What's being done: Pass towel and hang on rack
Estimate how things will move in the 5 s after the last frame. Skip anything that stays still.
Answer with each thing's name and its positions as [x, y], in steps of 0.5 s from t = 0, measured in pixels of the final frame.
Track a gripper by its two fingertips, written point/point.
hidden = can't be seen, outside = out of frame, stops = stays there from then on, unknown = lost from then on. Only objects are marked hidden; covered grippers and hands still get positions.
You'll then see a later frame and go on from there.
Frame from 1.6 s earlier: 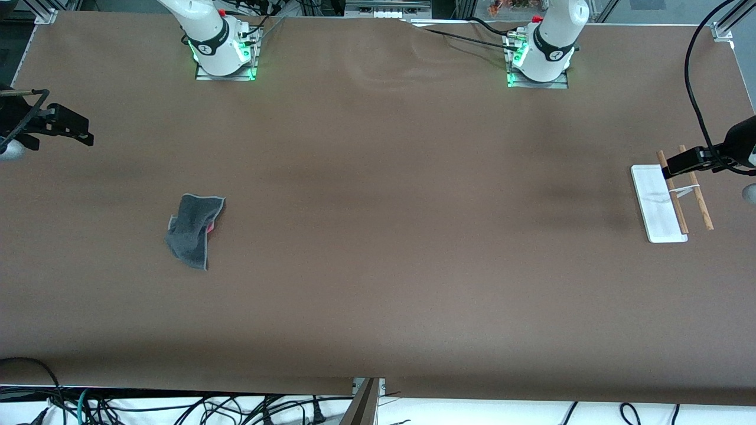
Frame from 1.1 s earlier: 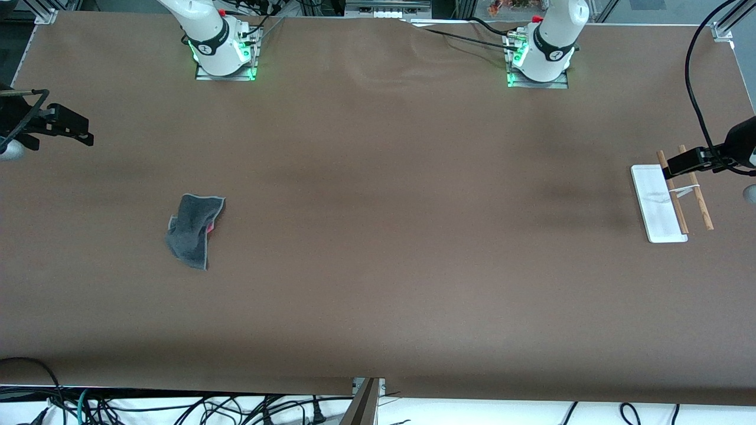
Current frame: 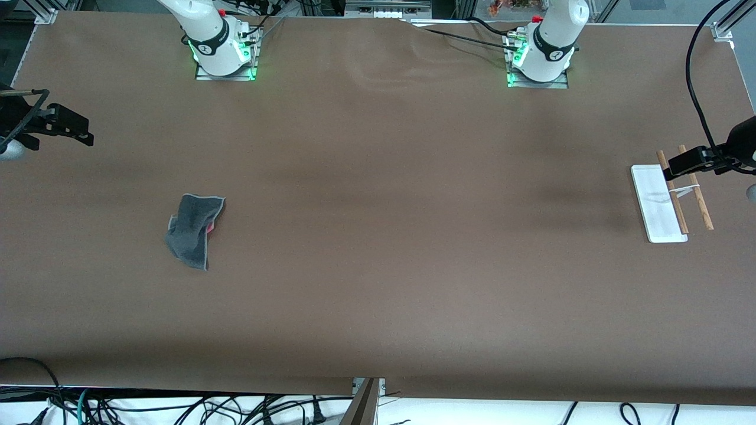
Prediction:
grey and pink towel: [195, 229] [195, 229] [195, 229] [195, 229] [195, 229] [195, 229] [195, 229] [195, 229] [195, 229] [197, 236] [208, 260]
robot's right gripper: [39, 145]/[89, 141] [39, 147]/[89, 143] [65, 181]/[113, 176] [112, 221]/[153, 215] [155, 249]/[189, 243] [169, 260]/[201, 254] [174, 264]/[206, 258] [183, 264]/[204, 260] [191, 263]/[198, 262] [192, 269]/[193, 269] [178, 256]/[179, 256]

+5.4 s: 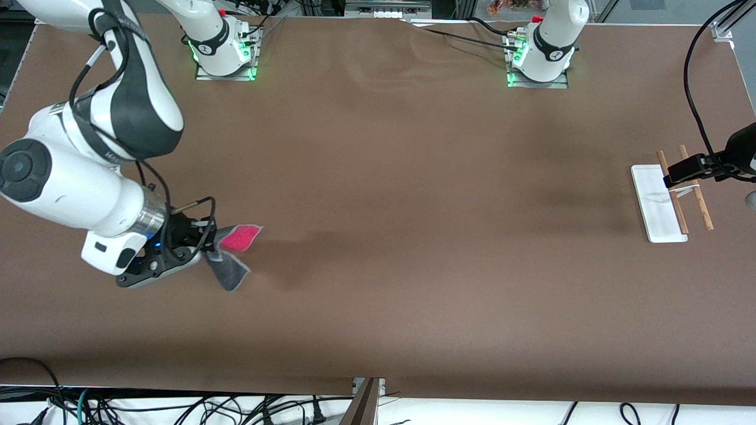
grey and pink towel: [230, 254] [295, 232] [357, 209] [389, 193] [395, 194] [396, 192] [398, 191] [397, 191] [396, 192] [396, 194] [401, 208]
robot's left gripper: [666, 183]/[711, 177] [666, 183]/[711, 177] [613, 169]/[648, 171] [534, 162]/[562, 171] [472, 161]/[499, 181] [446, 169]/[467, 200] [419, 171]/[437, 204] [410, 173]/[427, 204] [409, 182]/[418, 198] [415, 192]/[415, 193] [416, 193]/[417, 194]
robot's right gripper: [208, 248]/[209, 248] [269, 223]/[270, 223] [348, 193]/[349, 193] [388, 174]/[389, 174] [392, 175]/[393, 175] [394, 174]/[395, 174] [395, 173]/[396, 173] [395, 174]/[396, 173] [395, 174]/[396, 174] [395, 174]/[396, 174] [385, 177]/[403, 173]

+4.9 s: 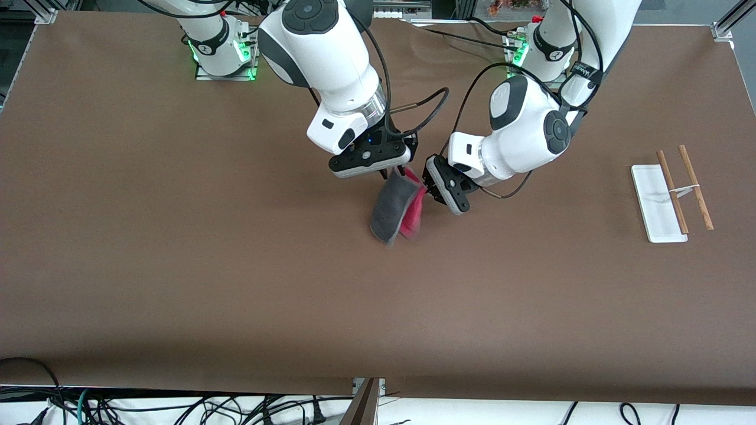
grey and pink towel: [398, 207] [418, 217] [464, 215] [544, 209] [609, 208] [650, 207] [668, 196] [689, 187] stops
robot's left gripper: [416, 193]/[416, 193] [423, 197]/[423, 198] [472, 198]/[472, 198] [575, 182]/[575, 183] [639, 180]/[639, 181] [675, 176]/[676, 177] [706, 168]/[706, 168] [737, 160]/[737, 160] [740, 161]/[740, 161] [744, 159]/[744, 160] [746, 162]/[747, 165]
robot's right gripper: [387, 176]/[401, 173] [368, 179]/[410, 170] [326, 203]/[369, 196] [232, 226]/[277, 216] [128, 228]/[176, 219] [15, 189]/[71, 192] [9, 151]/[63, 156] [20, 143]/[71, 146] [33, 145]/[84, 146] stops

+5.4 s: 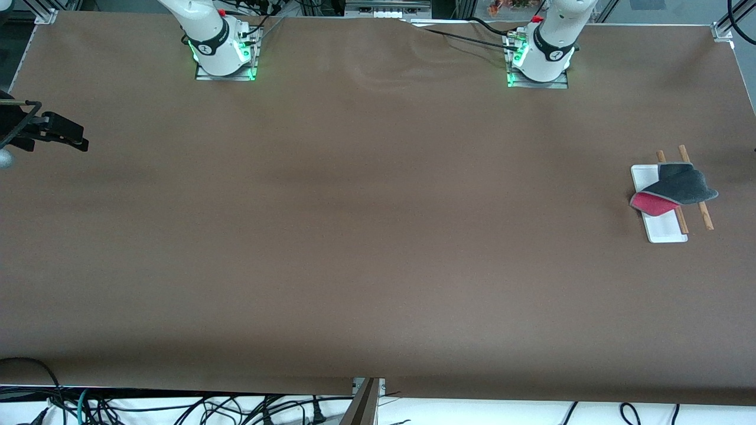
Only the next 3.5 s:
robot's left gripper: [752, 154]/outside outside outside [728, 163]/outside [672, 161]/[712, 173] [637, 157]/[681, 155] [633, 165]/[676, 161] [635, 164]/[679, 162]

